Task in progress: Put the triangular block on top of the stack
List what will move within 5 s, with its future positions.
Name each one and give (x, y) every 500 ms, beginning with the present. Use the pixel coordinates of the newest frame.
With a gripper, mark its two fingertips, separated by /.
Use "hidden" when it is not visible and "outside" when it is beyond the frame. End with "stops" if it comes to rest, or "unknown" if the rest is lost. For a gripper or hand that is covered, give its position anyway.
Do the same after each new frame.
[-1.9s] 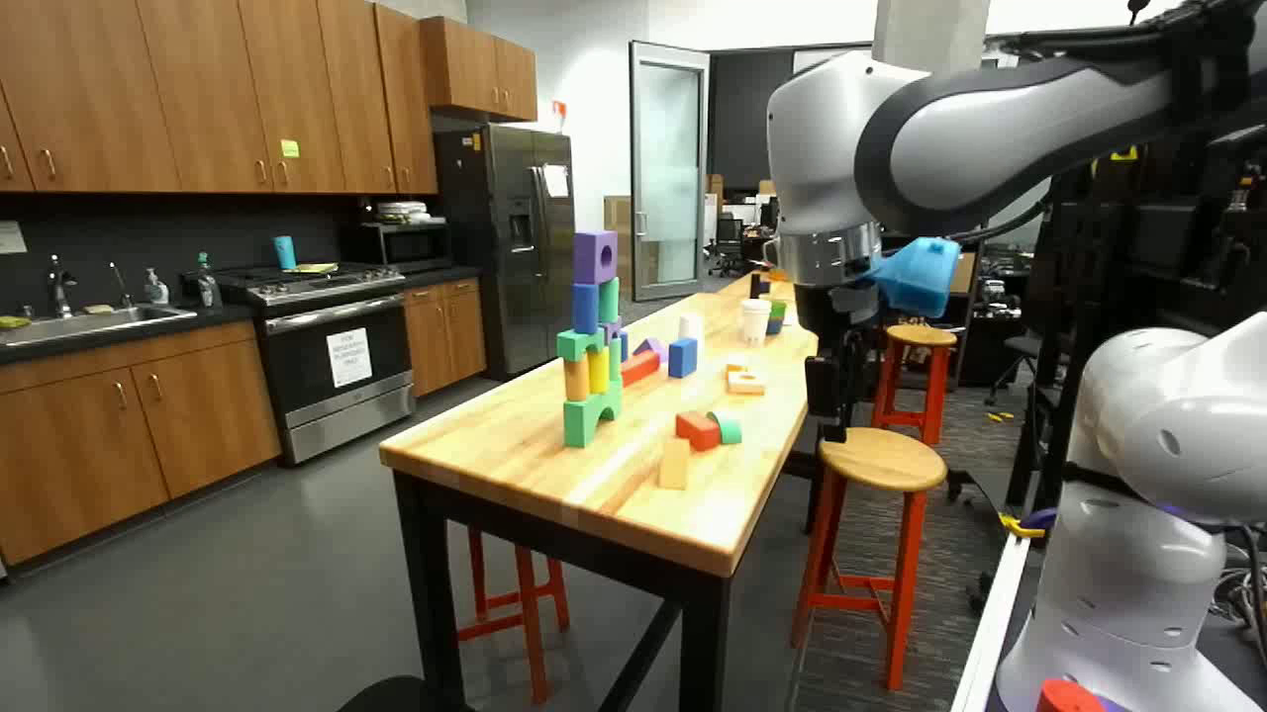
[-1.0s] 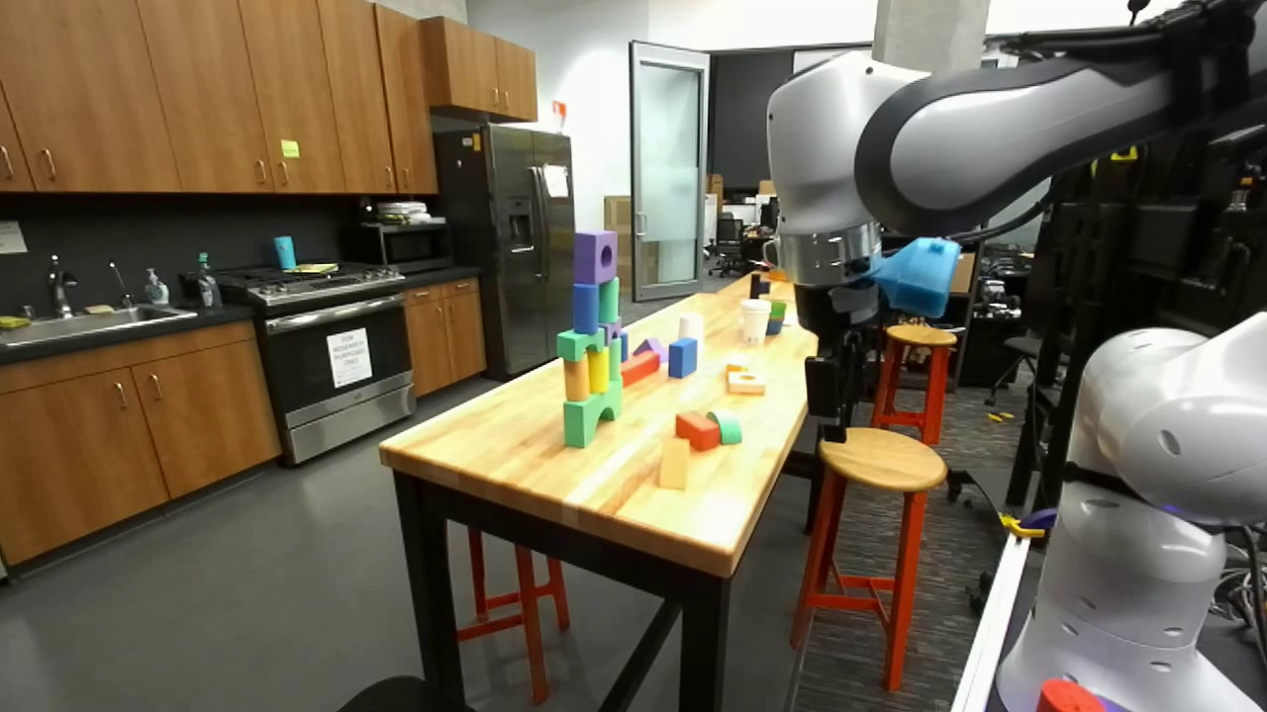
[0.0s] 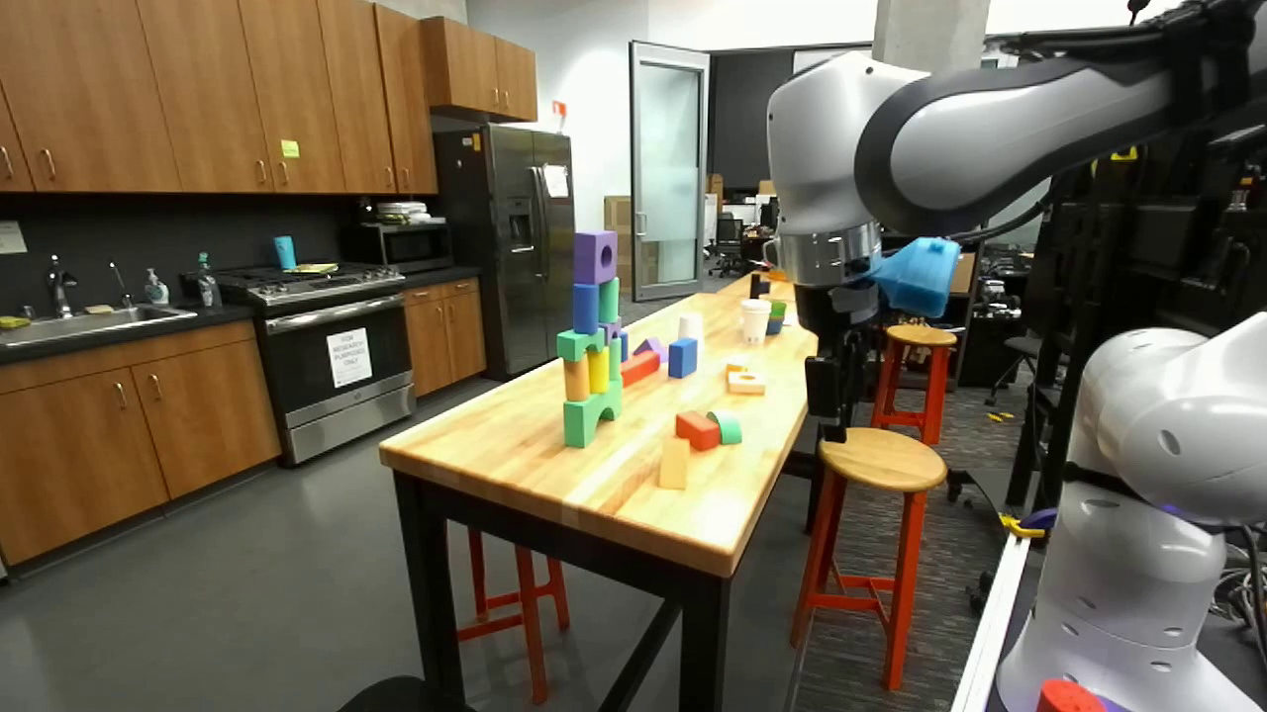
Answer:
gripper: (852, 400)/(833, 442) (852, 400)/(833, 442) (852, 400)/(833, 442) (852, 400)/(833, 442) (839, 400)/(817, 441) (797, 404)/(749, 433) (781, 394)/(723, 415) (778, 409)/(715, 425) (753, 434)/(683, 431) (738, 441)/(671, 428) (732, 433)/(668, 421)

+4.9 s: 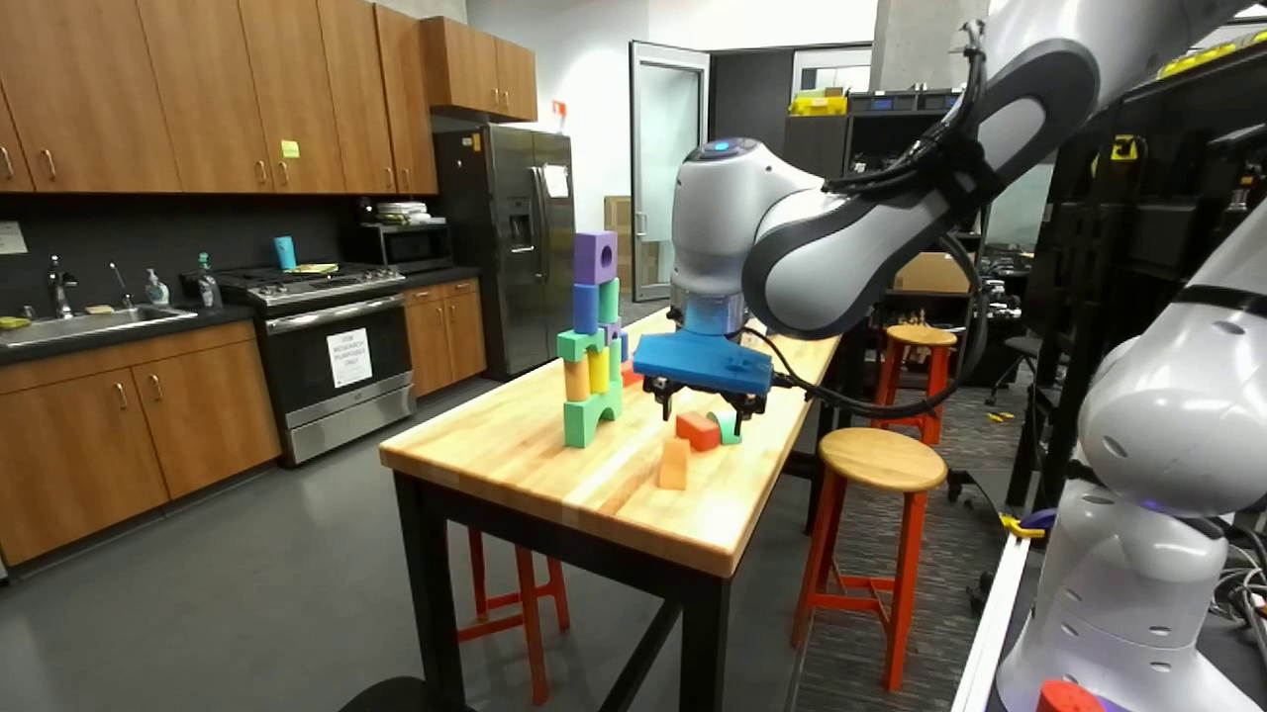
gripper: (732, 433)/(667, 420) (724, 438)/(661, 429) (719, 437)/(656, 429) (719, 437)/(656, 429) (721, 438)/(658, 430) (729, 442)/(668, 433) (709, 445)/(650, 434) (707, 450)/(649, 444) (707, 442)/(649, 441) stops

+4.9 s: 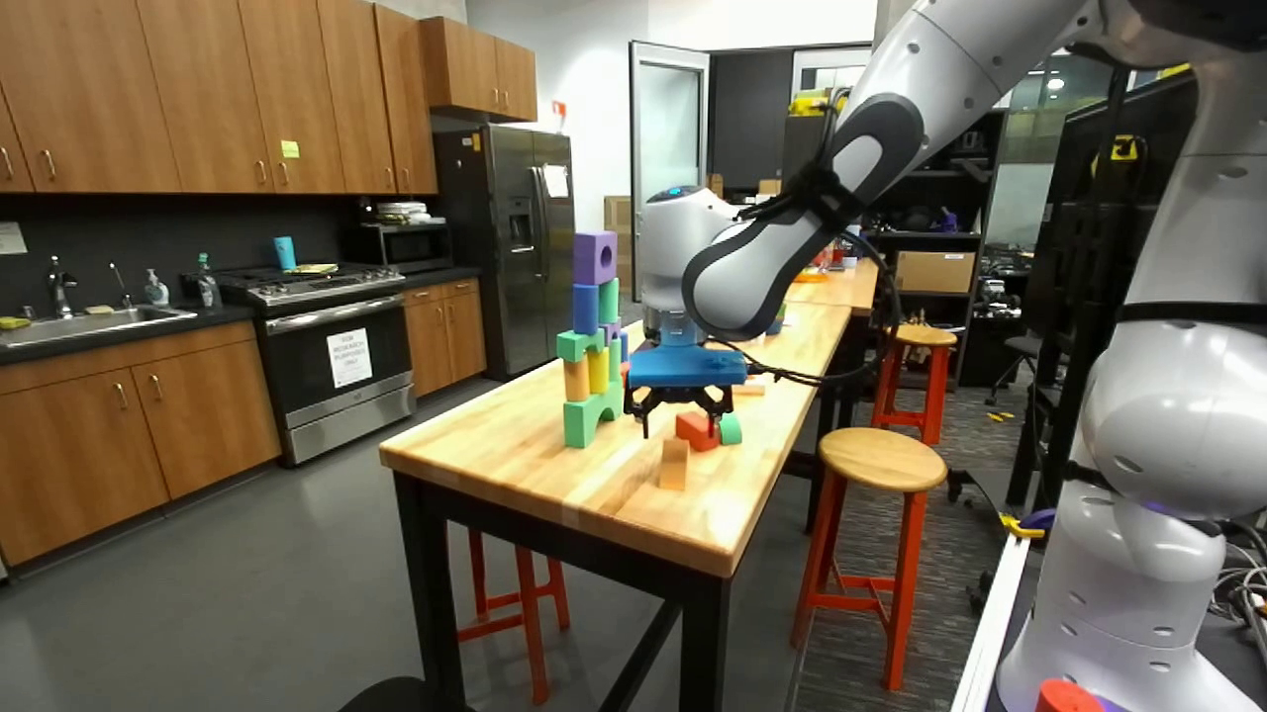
orange triangular block: (673, 465) (673, 465) (673, 465) (673, 465) (677, 466) (683, 439) (684, 310) (676, 230) (670, 227) (652, 234) (628, 237)
gripper: (706, 437)/(647, 437) (714, 442)/(656, 442) (716, 460)/(658, 457) (700, 466)/(659, 463) (688, 467)/(663, 465) (698, 451)/(672, 451) (696, 315)/(670, 314) (688, 222)/(661, 219) (687, 225)/(661, 222) (660, 250)/(633, 244) (640, 245)/(614, 237)

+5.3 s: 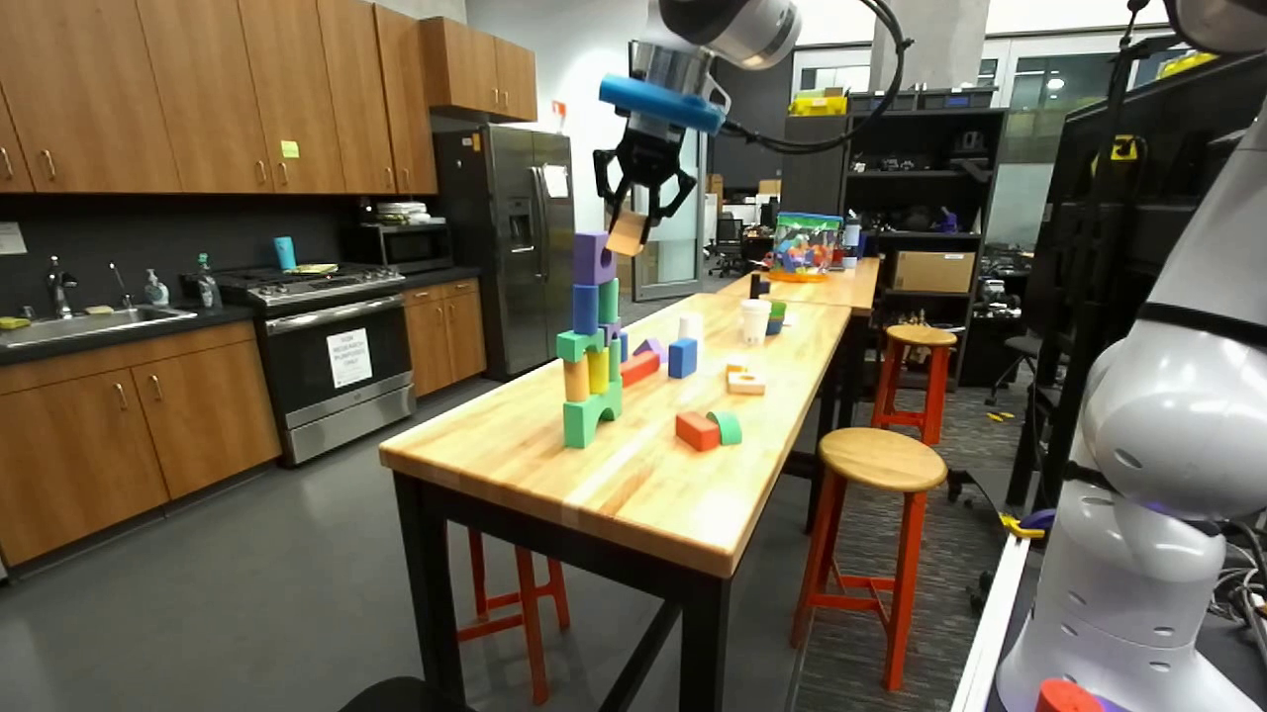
orange triangular block: (626, 233) (626, 224) (624, 211) (622, 198) (621, 192) (619, 193) (618, 194) (610, 194) (603, 189) (596, 194) (588, 202)
gripper: (640, 246)/(613, 238) (640, 238)/(614, 230) (638, 204)/(611, 197) (636, 204)/(608, 200) (635, 203)/(608, 199) (640, 204)/(614, 202) (634, 202)/(608, 200) (626, 202)/(600, 202) (616, 197)/(590, 195) (615, 199)/(589, 198) (600, 208)/(578, 205)

